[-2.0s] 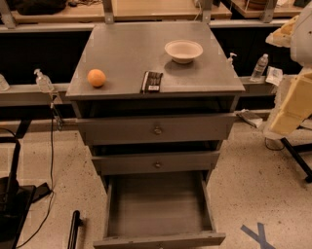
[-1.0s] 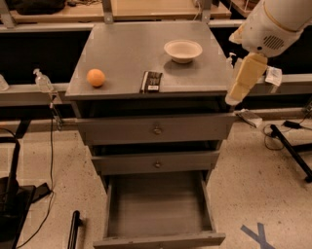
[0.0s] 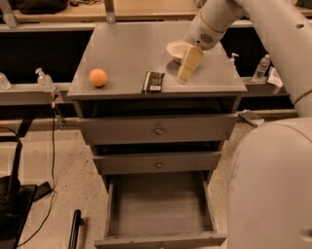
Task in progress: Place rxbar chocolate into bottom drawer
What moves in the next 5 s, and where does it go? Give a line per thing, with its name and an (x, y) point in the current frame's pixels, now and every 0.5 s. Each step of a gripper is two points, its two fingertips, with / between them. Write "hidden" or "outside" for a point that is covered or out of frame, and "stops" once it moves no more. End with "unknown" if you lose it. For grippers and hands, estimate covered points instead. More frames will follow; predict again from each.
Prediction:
robot gripper with yellow fingers: (181, 82)/(183, 40) (171, 87)/(174, 48) (162, 93)/(167, 55) (155, 98)/(159, 61) (152, 98)/(155, 67) (151, 96)/(154, 71) stops

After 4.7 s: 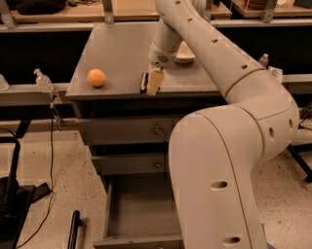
black rxbar chocolate bar: (151, 83) (150, 83) (150, 83) (150, 83) (150, 84) (138, 76) (126, 68) (130, 69) (146, 75) (132, 95) (128, 133)
robot gripper with yellow fingers: (151, 94)/(154, 73) (151, 94)/(153, 73) (151, 94)/(153, 74) (151, 93)/(153, 74) (151, 92)/(153, 75) (139, 86)/(139, 65) (128, 79)/(125, 55) (131, 83)/(129, 56) (147, 91)/(143, 61) (133, 113)/(130, 80) (125, 151)/(126, 118)

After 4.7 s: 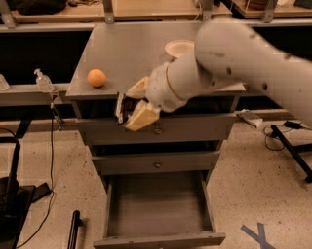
black rxbar chocolate bar: (129, 109) (128, 144) (138, 157) (155, 158) (163, 163) (167, 170) (171, 177) (182, 195) (183, 199) (181, 198) (178, 198)
robot gripper with yellow fingers: (128, 128)/(127, 95) (123, 162)/(126, 130) (133, 174)/(136, 143) (150, 174)/(152, 146) (158, 178)/(160, 152) (162, 184)/(164, 159) (166, 189)/(168, 166) (181, 207)/(179, 186) (183, 211)/(180, 190) (181, 210)/(178, 189) (178, 209)/(176, 189)

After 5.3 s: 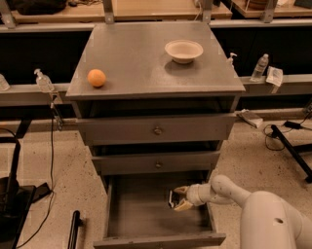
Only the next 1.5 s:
black rxbar chocolate bar: (176, 199) (175, 200) (175, 201) (171, 205)
robot gripper with yellow fingers: (175, 210)/(175, 190) (175, 211)/(173, 192) (175, 211)/(173, 192) (176, 217)/(175, 187)

